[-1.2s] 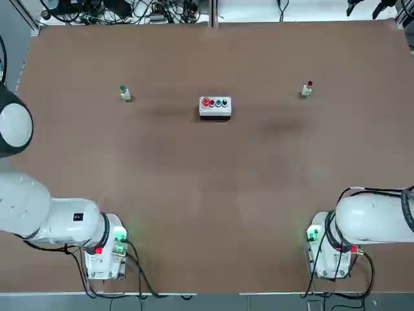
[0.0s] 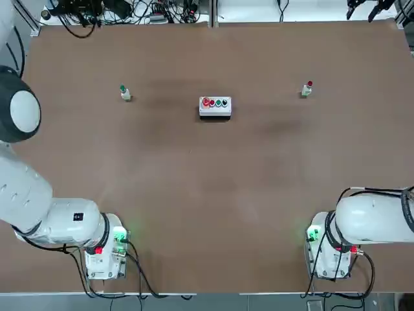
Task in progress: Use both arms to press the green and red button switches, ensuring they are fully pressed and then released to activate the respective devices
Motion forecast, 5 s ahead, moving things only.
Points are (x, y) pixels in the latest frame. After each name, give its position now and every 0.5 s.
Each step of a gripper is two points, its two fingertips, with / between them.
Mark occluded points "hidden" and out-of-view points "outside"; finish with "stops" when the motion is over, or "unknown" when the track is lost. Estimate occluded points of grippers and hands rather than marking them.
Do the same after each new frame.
left gripper: (84, 27)/(100, 27) (98, 46)/(106, 46) (110, 65)/(112, 65) (118, 80)/(120, 80) (122, 87)/(124, 87) (122, 88)/(124, 88) (123, 90)/(125, 90) (123, 91)/(125, 91) (123, 91)/(125, 91) (123, 90)/(125, 90) (121, 86)/(123, 86)
right gripper: (348, 19)/(369, 21) (339, 29)/(348, 29) (329, 40)/(331, 40) (319, 57)/(321, 57) (312, 71)/(314, 71) (311, 77)/(313, 77) (310, 82)/(312, 82) stops

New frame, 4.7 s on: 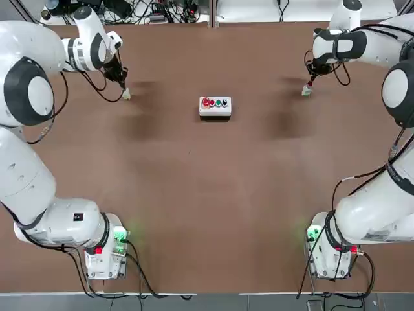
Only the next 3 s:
left gripper: (123, 89)/(125, 89) (120, 84)/(122, 84) (103, 64)/(111, 64) (85, 44)/(100, 44) (67, 23)/(89, 23) stops
right gripper: (310, 82)/(312, 82) (310, 82)/(312, 82) (312, 76)/(316, 76) (313, 70)/(320, 70) (315, 64)/(324, 64) (322, 46)/(338, 47) (329, 29)/(351, 30)

